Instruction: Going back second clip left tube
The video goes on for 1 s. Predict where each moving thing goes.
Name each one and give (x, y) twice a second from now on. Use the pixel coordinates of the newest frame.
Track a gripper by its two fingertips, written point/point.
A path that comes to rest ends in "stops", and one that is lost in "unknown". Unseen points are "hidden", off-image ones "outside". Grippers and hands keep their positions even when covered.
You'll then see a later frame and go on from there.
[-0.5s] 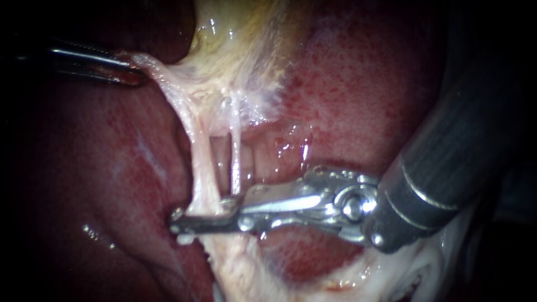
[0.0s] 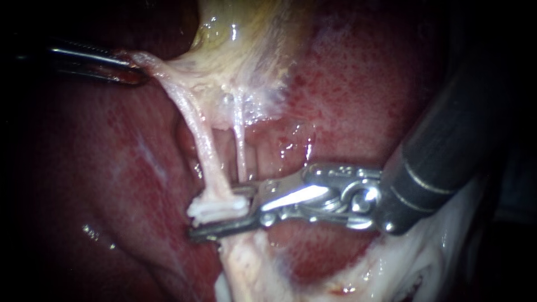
right gripper: (194, 201)/(190, 235) (282, 160)/(279, 217) (331, 152)/(330, 209)

